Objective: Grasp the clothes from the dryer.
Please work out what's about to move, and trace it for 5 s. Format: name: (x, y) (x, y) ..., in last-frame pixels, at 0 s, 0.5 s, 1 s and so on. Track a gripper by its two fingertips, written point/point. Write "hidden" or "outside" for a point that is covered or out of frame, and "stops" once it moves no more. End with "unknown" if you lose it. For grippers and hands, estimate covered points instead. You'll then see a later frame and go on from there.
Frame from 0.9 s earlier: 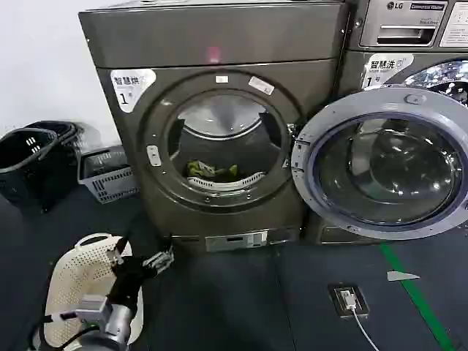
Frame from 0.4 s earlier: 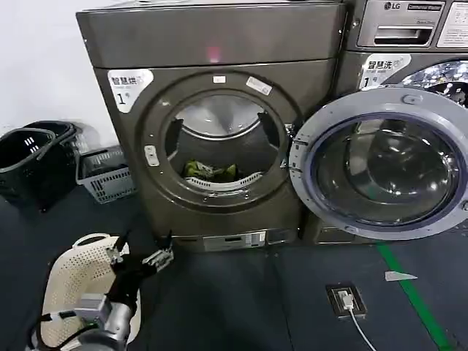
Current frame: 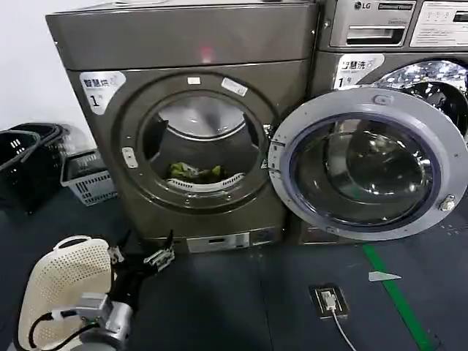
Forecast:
yellow-green garment: (196, 174) (187, 174) (180, 176) (172, 178) (169, 189) (167, 199) (167, 208) stops
robot's left gripper: (143, 225)/(175, 226) (144, 225)/(175, 227) (147, 223)/(178, 225) (147, 220)/(179, 222) (148, 218)/(179, 221) (150, 218)/(181, 221) (150, 218)/(181, 221) (155, 205)/(184, 207) (167, 178)/(191, 180) (182, 164)/(201, 173) (196, 179)/(204, 196)

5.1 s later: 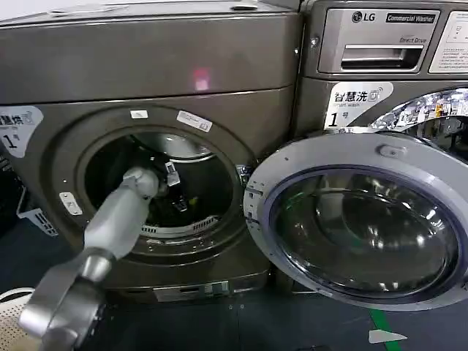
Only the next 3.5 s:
yellow-green garment: (168, 209) (168, 209) (168, 209) (169, 211) (173, 209) (183, 206) (198, 189) (191, 165)
robot's left gripper: (195, 182)/(200, 201) (180, 199)/(177, 218) (178, 213)/(176, 232) (174, 228)/(174, 228) (174, 230)/(174, 230) (187, 212)/(187, 212) (198, 176)/(198, 176) (187, 152)/(187, 152)

